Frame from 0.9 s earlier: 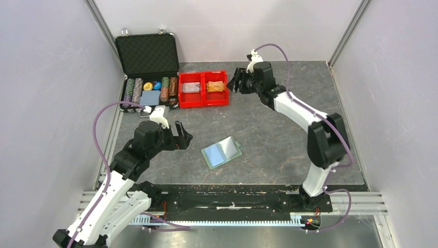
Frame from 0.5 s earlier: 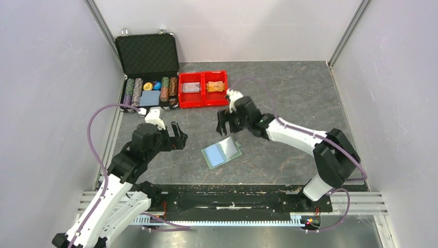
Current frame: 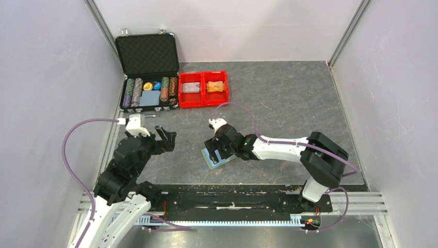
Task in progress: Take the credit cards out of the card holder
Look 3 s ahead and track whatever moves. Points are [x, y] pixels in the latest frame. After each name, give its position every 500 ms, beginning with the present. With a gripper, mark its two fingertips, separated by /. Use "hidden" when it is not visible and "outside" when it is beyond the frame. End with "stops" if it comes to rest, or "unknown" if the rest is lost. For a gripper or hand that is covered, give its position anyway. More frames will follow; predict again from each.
robot's left gripper: [156, 134]/[175, 132] [156, 134]/[174, 132] [156, 134]/[175, 132] [156, 134]/[175, 132] [162, 135]/[181, 134] [171, 129]/[188, 131] [169, 127]/[186, 130]
robot's right gripper: [211, 156]/[226, 147] [206, 159]/[220, 149] [210, 156]/[216, 152] [208, 158]/[220, 150] [224, 132]/[243, 124] [251, 125]/[271, 121] [251, 125]/[271, 122]

